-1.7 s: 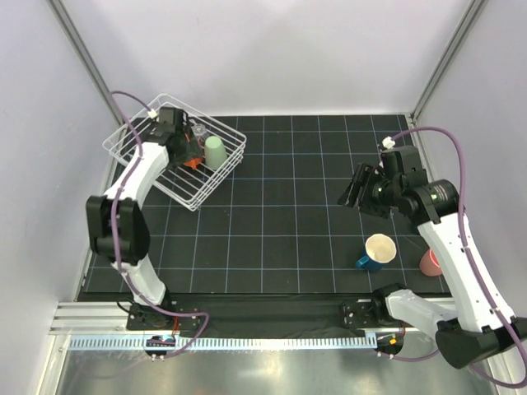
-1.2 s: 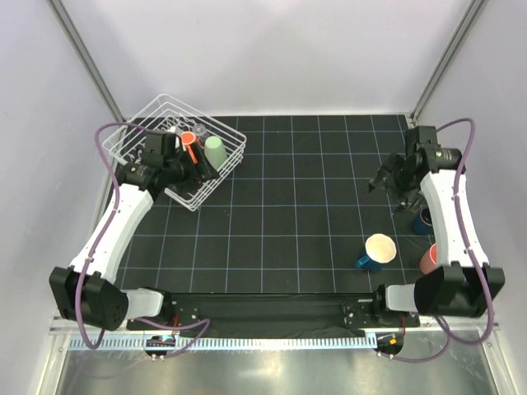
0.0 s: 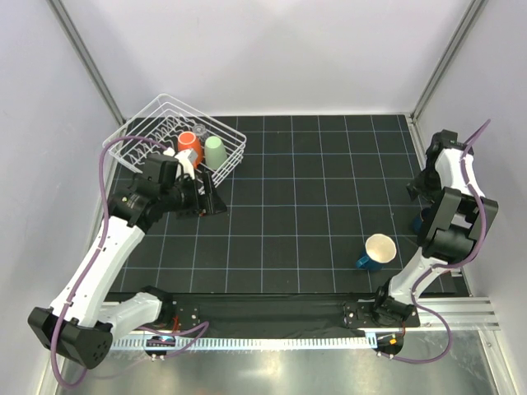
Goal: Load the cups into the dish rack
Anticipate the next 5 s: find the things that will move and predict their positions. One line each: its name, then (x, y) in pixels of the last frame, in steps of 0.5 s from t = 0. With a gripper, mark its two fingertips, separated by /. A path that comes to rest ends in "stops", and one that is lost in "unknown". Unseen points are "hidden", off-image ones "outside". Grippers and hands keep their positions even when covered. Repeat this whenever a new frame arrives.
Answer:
small dark blue mug: (424, 221) (424, 221) (414, 198) (352, 165) (308, 157) (301, 146) (297, 145) (290, 150) (282, 153) (281, 153) (265, 153)
robot's left gripper: (206, 212)/(226, 208) (209, 213)/(229, 209) (217, 205)/(236, 200) (234, 183)/(250, 178) (260, 172)/(271, 178) (277, 157)/(286, 169) (281, 147)/(290, 156) (283, 144)/(290, 153) (284, 145)/(289, 152) (284, 149)/(289, 157) (282, 151)/(287, 158)
robot's right gripper: (415, 202)/(430, 214) (416, 212)/(422, 216) (410, 201)/(411, 202) (332, 152)/(333, 153) (317, 145)/(316, 146) (314, 134)/(313, 135) (307, 137)/(306, 138) (297, 141)/(297, 142) (290, 144)/(290, 145) (290, 143)/(289, 144) (289, 143)/(286, 151)

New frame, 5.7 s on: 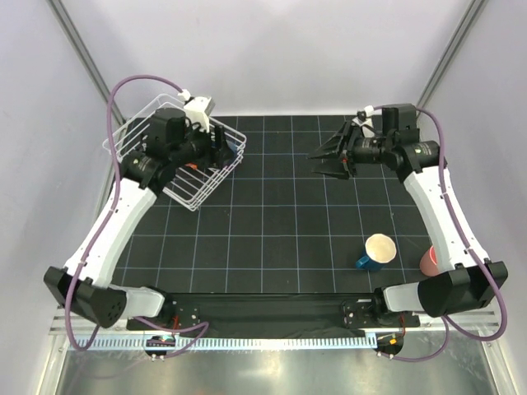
small dark blue mug: (225, 153) (195, 174) (196, 174) (199, 172) (201, 171) stops
robot's left gripper: (214, 150)/(232, 154) (192, 172)/(210, 177) (190, 170)/(208, 173) (194, 165)/(210, 168) (196, 168)/(212, 170) (197, 171)/(213, 172) (197, 168)/(215, 170) (190, 158)/(211, 157) (203, 148)/(223, 142) (224, 165)/(243, 159) (227, 168)/(245, 162)
robot's right gripper: (308, 158)/(313, 169) (318, 168)/(323, 179) (319, 171)/(324, 182) (319, 176)/(324, 187) (319, 180)/(325, 191) (320, 181)/(326, 191) (321, 183)/(327, 194) (328, 201)/(339, 208) (354, 228)/(369, 235) (359, 232)/(385, 252) (362, 235)/(375, 246)

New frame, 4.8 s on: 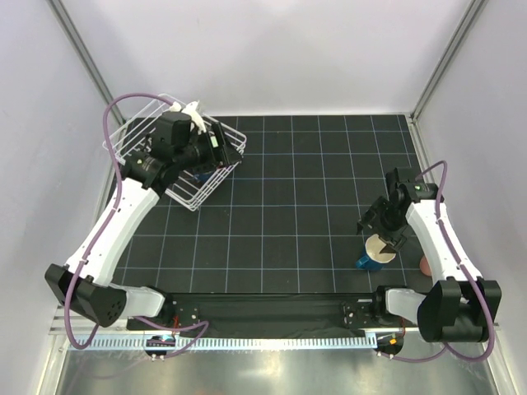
large blue mug with cream interior: (377, 253) (380, 252) (338, 192) (296, 159) (290, 155) (284, 156) (262, 157) (204, 160) (173, 171) stops
robot's left gripper: (222, 163)/(241, 157) (232, 173)/(250, 167) (251, 165)/(265, 154) (264, 152)/(269, 139) (273, 152)/(274, 142) (280, 156)/(281, 148) (276, 161)/(279, 153) (189, 158)/(209, 152) (162, 171)/(184, 164) (164, 159)/(184, 153) (166, 168)/(186, 162)
robot's right gripper: (359, 235)/(379, 252) (367, 241)/(368, 242) (345, 186)/(346, 187) (306, 146)/(306, 147) (299, 143)/(299, 144) (294, 146)/(294, 147) (292, 144)/(291, 158) (311, 161)/(325, 175) (311, 171)/(327, 185) (312, 177)/(328, 191) (315, 181)/(333, 195)

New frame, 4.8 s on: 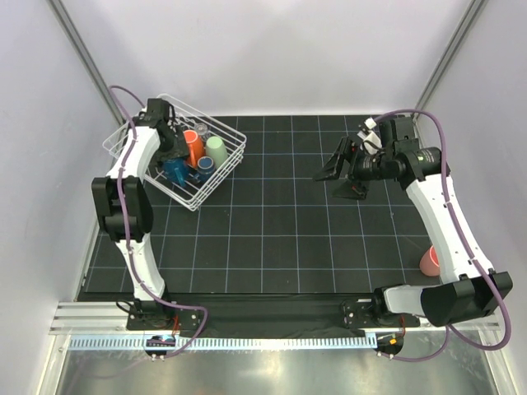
pink cup: (433, 261) (433, 261) (433, 261) (433, 261) (433, 261) (433, 261) (426, 255) (364, 211) (304, 170) (289, 162) (286, 163)
robot's left gripper: (166, 167)/(186, 160) (167, 170)/(186, 164) (162, 165)/(187, 156) (177, 162)/(203, 149) (203, 170)/(230, 163) (208, 180)/(234, 173) (213, 182)/(236, 174) (231, 184)/(250, 172) (249, 170)/(261, 158) (271, 165)/(276, 157) (275, 161)/(276, 157)
robot's right gripper: (314, 180)/(331, 194) (318, 184)/(336, 197) (324, 184)/(345, 196) (376, 189)/(399, 205) (418, 220)/(438, 241) (420, 234)/(436, 253) (419, 249)/(420, 251) (364, 202)/(364, 202) (305, 164)/(305, 164) (294, 158)/(294, 158) (290, 157)/(290, 161)

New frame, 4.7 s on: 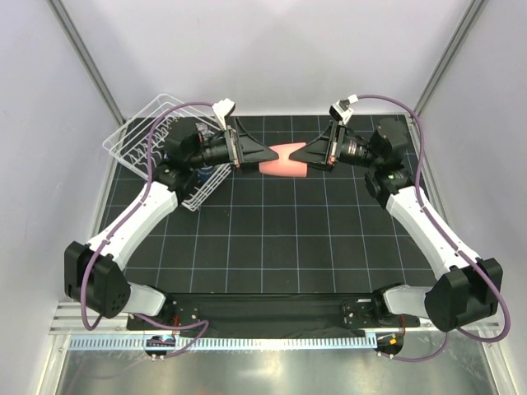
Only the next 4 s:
pink cup: (284, 160) (278, 164) (213, 162) (185, 174) (189, 181) stops
robot's left gripper: (273, 164)/(277, 155) (268, 163)/(273, 158) (198, 165)/(213, 161) (175, 173)/(191, 170) (180, 180)/(196, 176) (182, 183)/(197, 180) (183, 187)/(198, 184) (178, 190)/(204, 184) (182, 177)/(208, 166)
robot's right gripper: (290, 157)/(290, 158) (288, 161)/(292, 170) (305, 174)/(322, 183) (305, 178)/(322, 186) (305, 185)/(322, 193) stops

